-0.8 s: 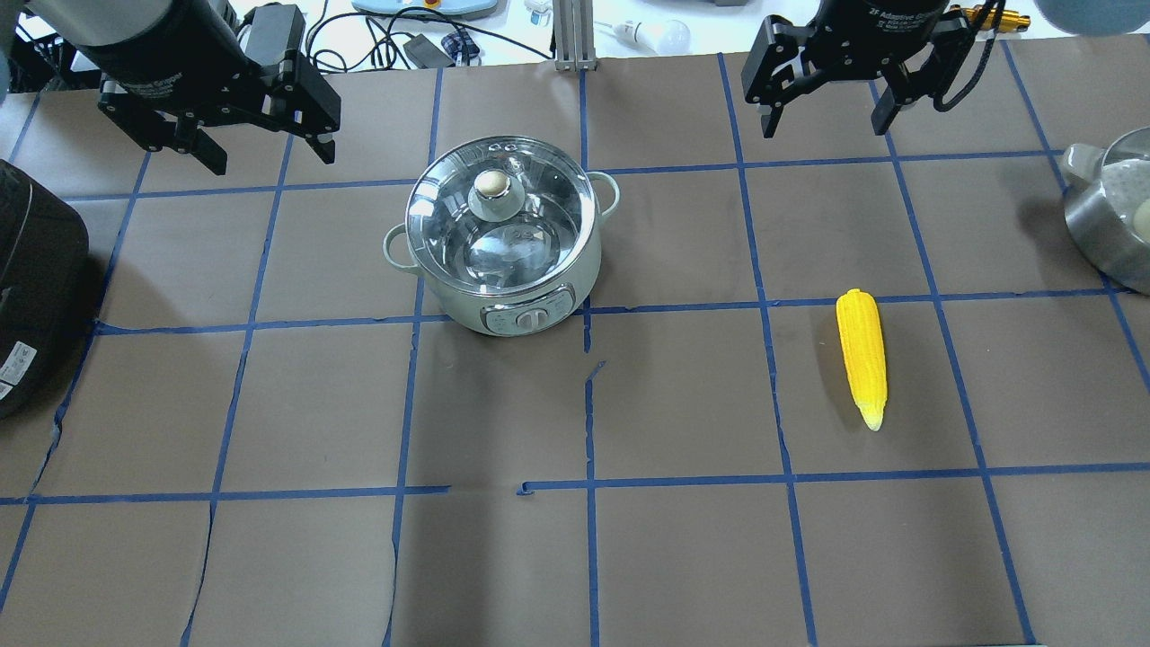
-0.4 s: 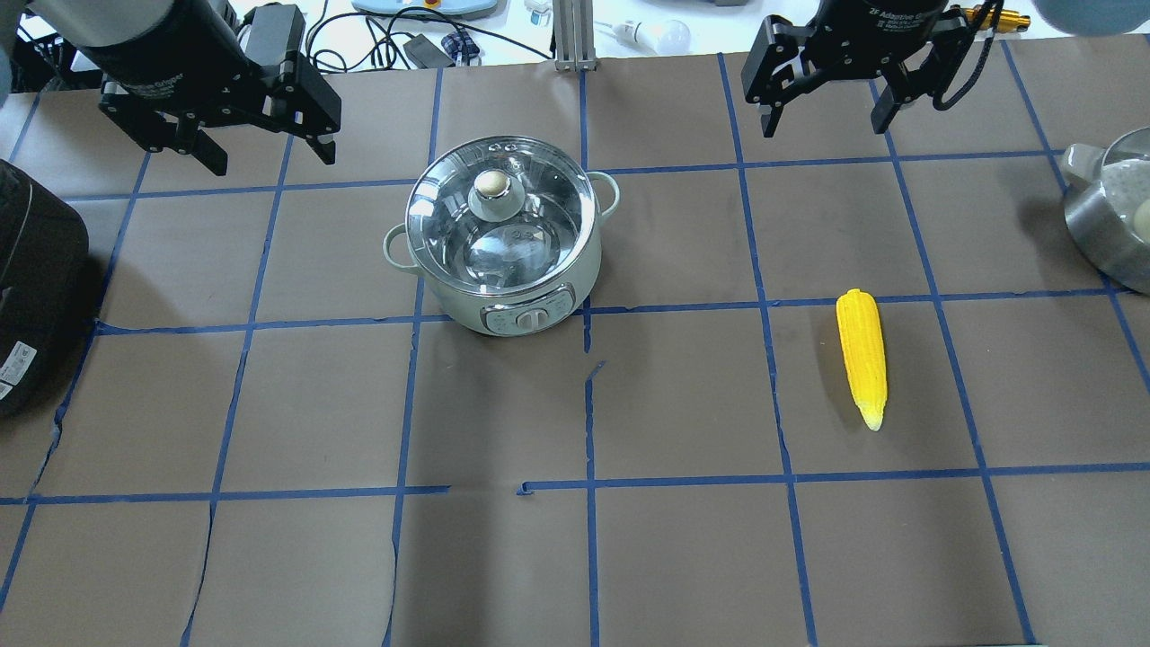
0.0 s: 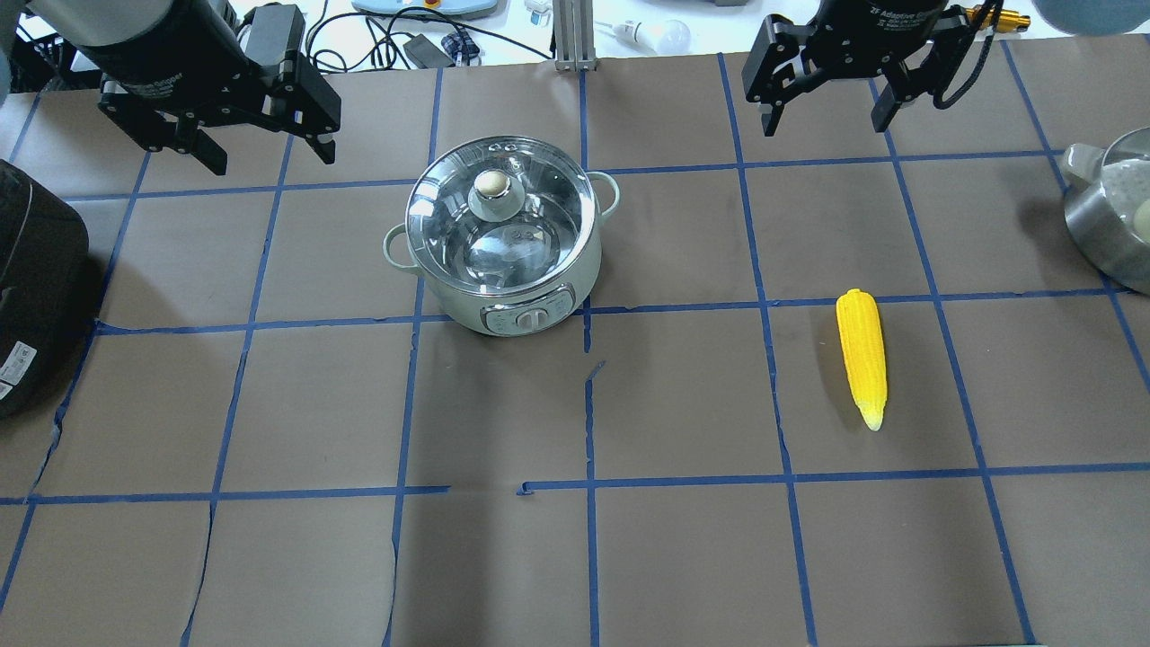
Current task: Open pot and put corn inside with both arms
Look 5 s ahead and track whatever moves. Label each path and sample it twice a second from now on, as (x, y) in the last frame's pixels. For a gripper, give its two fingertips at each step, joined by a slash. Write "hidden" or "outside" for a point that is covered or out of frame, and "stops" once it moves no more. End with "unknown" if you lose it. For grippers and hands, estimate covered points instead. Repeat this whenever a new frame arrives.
glass pot lid: (500, 214) (500, 214) (500, 214) (500, 214) (500, 214) (500, 214) (500, 214) (500, 214) (497, 209) (420, 218) (329, 229)
yellow corn cob: (862, 356) (862, 356) (862, 356) (862, 356) (862, 356) (862, 356) (862, 356) (866, 358) (868, 356) (829, 307) (782, 247)
robot's left gripper: (229, 166)/(328, 155) (230, 167)/(329, 156) (229, 166)/(328, 155) (238, 167)/(336, 155) (360, 155)/(445, 146) (435, 175)/(509, 170) (454, 179)/(523, 174) (463, 186)/(521, 182) (472, 184)/(511, 182) (456, 148)/(496, 145) (320, 140)/(362, 140)
robot's right gripper: (771, 128)/(872, 125) (778, 125)/(878, 123) (782, 122)/(882, 122) (812, 109)/(912, 112) (880, 158)/(971, 157) (857, 265)/(931, 260) (842, 333)/(910, 328) (839, 345)/(892, 341) (845, 349)/(882, 346) (857, 315)/(882, 313) (822, 239)/(847, 236)

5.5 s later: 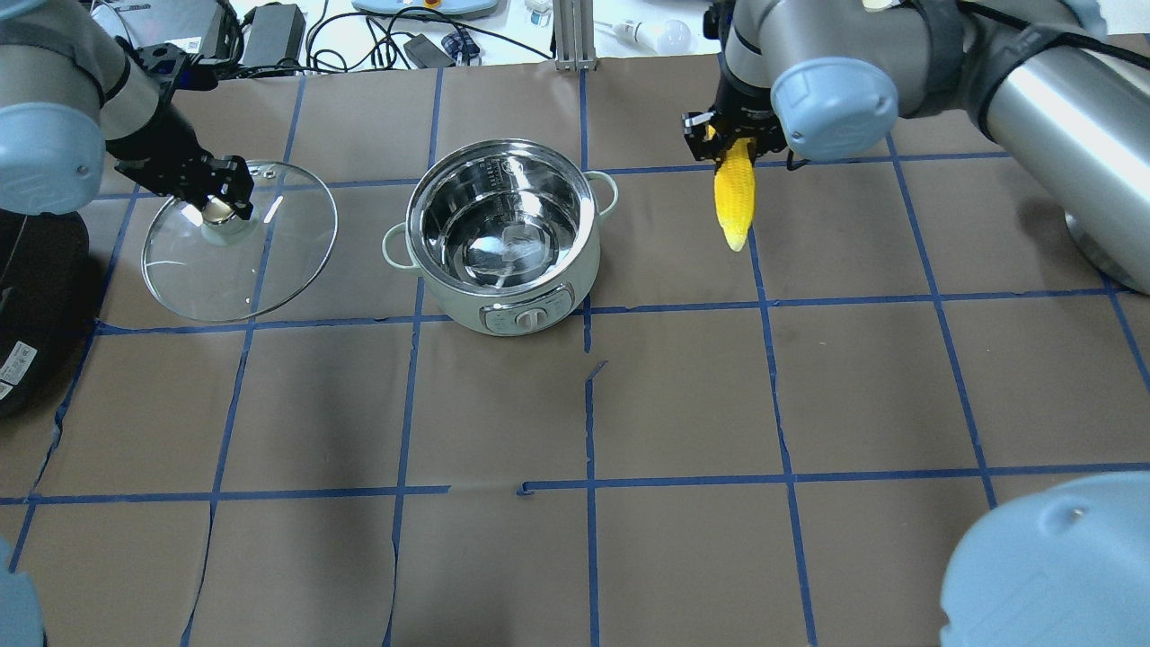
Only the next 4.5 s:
glass pot lid: (239, 241) (226, 269) (226, 294) (235, 307) (246, 314) stops
yellow corn cob: (735, 189) (616, 182) (530, 205) (505, 225) stops
robot's left gripper: (212, 207)/(248, 210) (193, 243)/(227, 245) (193, 270)/(226, 270) (208, 289)/(240, 288) (208, 286)/(245, 285) (169, 239)/(233, 240) (192, 167)/(265, 169) (286, 151)/(373, 153) (281, 157)/(375, 160) (280, 160)/(375, 163)
robot's right gripper: (718, 169)/(744, 167) (576, 152)/(602, 153) (503, 181)/(528, 179) (485, 214)/(517, 210) (480, 185)/(549, 172) (613, 118)/(699, 109) (746, 159)/(844, 153) (755, 154)/(853, 151) (763, 144)/(862, 144) (762, 144)/(862, 144)

